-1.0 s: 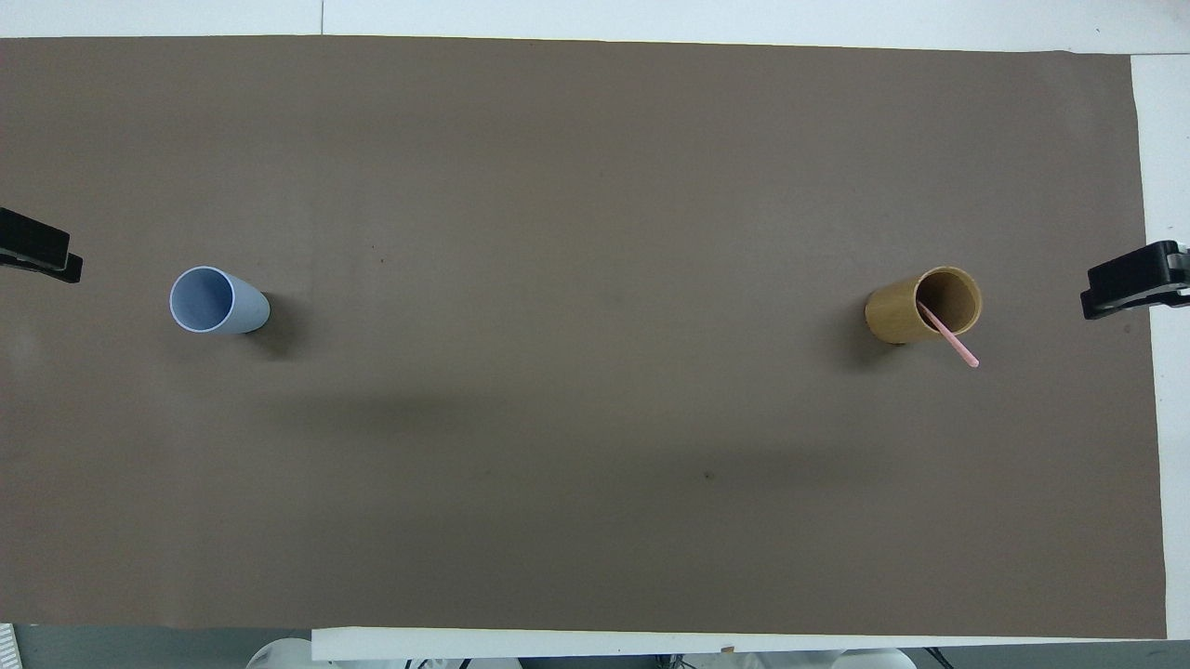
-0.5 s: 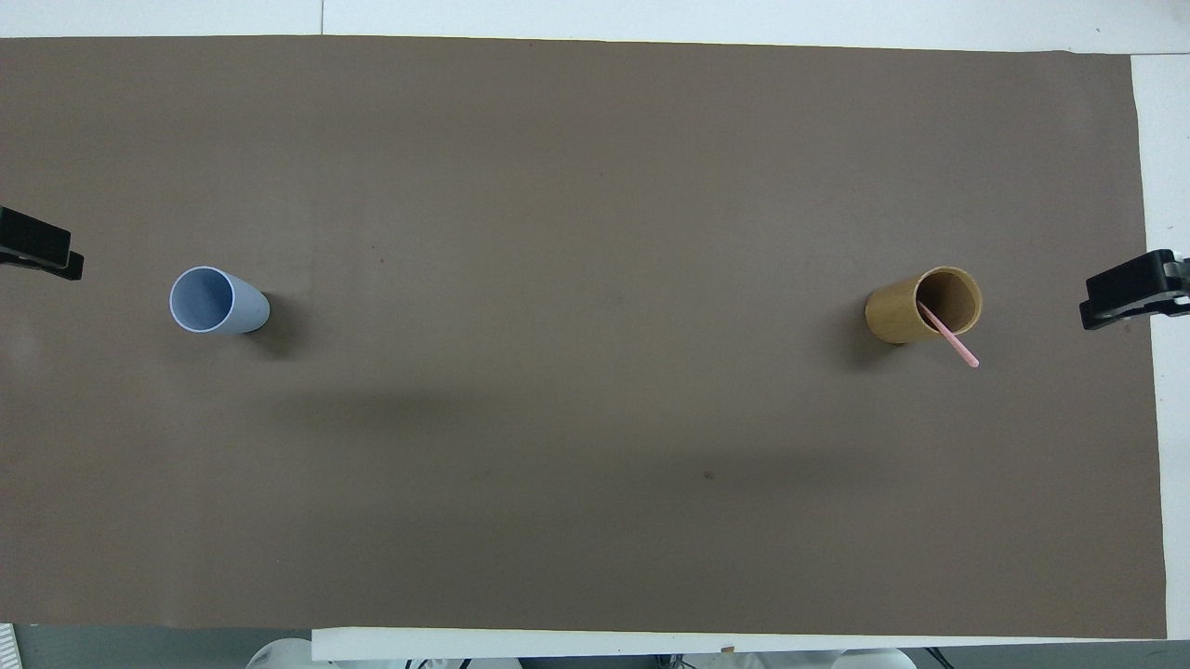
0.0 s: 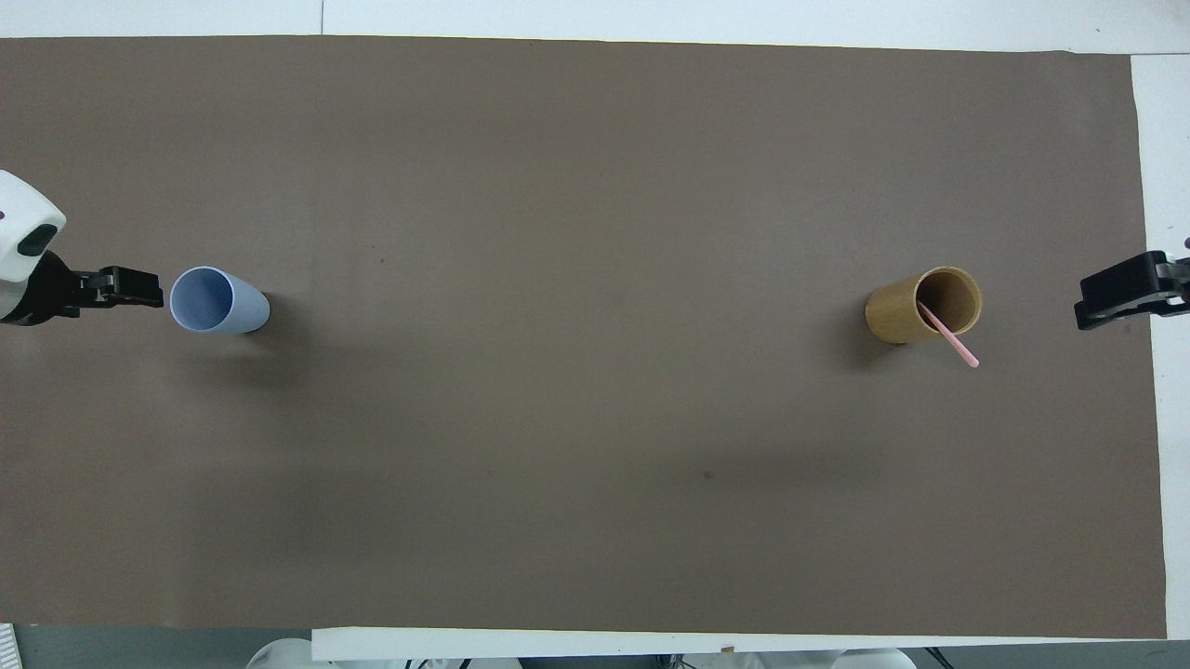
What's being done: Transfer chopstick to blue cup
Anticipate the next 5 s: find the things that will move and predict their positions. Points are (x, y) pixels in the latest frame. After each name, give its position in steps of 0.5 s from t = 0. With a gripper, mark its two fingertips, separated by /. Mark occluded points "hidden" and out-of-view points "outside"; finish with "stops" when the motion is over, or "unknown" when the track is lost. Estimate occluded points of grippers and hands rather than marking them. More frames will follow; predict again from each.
blue cup: (218, 301) (219, 301) (239, 291) (449, 306) (513, 332) (521, 342) (521, 342) (521, 342) hidden hidden hidden
pink chopstick: (943, 329) (943, 329) (943, 329) (943, 329) (941, 329) (966, 320) (1008, 286) (639, 303) (488, 370) (488, 374) (501, 386)
robot's left gripper: (149, 294)/(70, 304) (186, 303)/(117, 315) (192, 303)/(186, 305) (430, 316)/(427, 318) (491, 345)/(488, 346) (508, 313)/(455, 344) (286, 234)/(214, 286) (104, 265)/(0, 279) (107, 272)/(3, 275) (103, 272)/outside (134, 272)/(33, 269)
robot's right gripper: outside/(1090, 310) (1089, 282)/(992, 284) (1008, 305)/(930, 301) (980, 331)/(921, 329) (958, 341)/(935, 340) (980, 337)/(973, 337) (1002, 288)/(993, 289) (628, 332)/(619, 329) (481, 380)/(473, 376) (476, 385)/(469, 381) (498, 405)/(492, 400)

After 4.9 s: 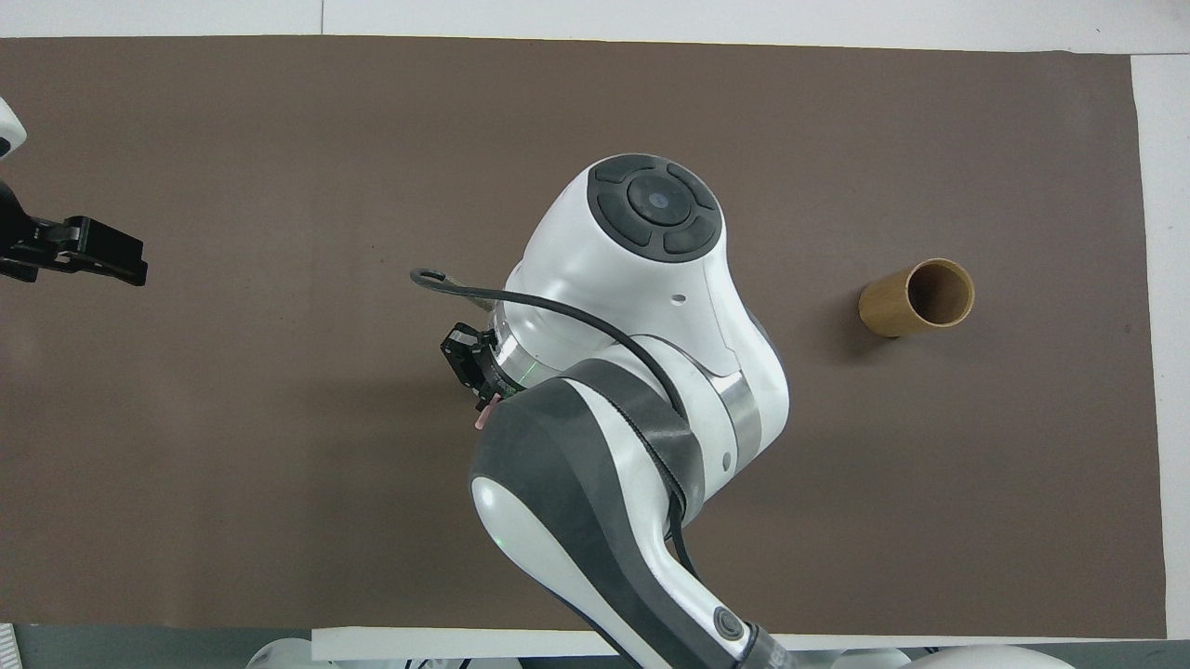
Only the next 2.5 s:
robot's left gripper: (129, 272)/(26, 270) (117, 257)/(15, 251) stops
robot's right gripper: (495, 403)/(488, 398) (515, 397)/(494, 383) (640, 315)/(563, 270) (925, 239)/(828, 226) outside/(1147, 283) outside/(1120, 325)

